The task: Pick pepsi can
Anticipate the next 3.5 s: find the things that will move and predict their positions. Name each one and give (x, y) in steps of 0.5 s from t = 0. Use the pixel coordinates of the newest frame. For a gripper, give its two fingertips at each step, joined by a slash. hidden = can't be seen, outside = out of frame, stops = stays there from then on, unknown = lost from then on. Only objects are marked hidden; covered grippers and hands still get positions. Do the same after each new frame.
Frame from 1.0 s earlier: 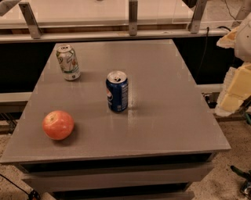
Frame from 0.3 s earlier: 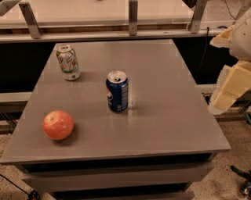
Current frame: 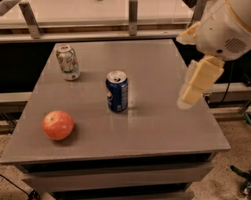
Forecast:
blue Pepsi can: (117, 92) (117, 92) (117, 92) (117, 92) (117, 92) (116, 91) (113, 89) (123, 78)
robot gripper: (182, 106)/(177, 39) (136, 112)/(129, 51) (121, 115)/(113, 55) (124, 112)/(119, 55) (125, 109)/(121, 57) (116, 101)/(118, 65) (106, 92)/(112, 70) (115, 81)/(123, 58)

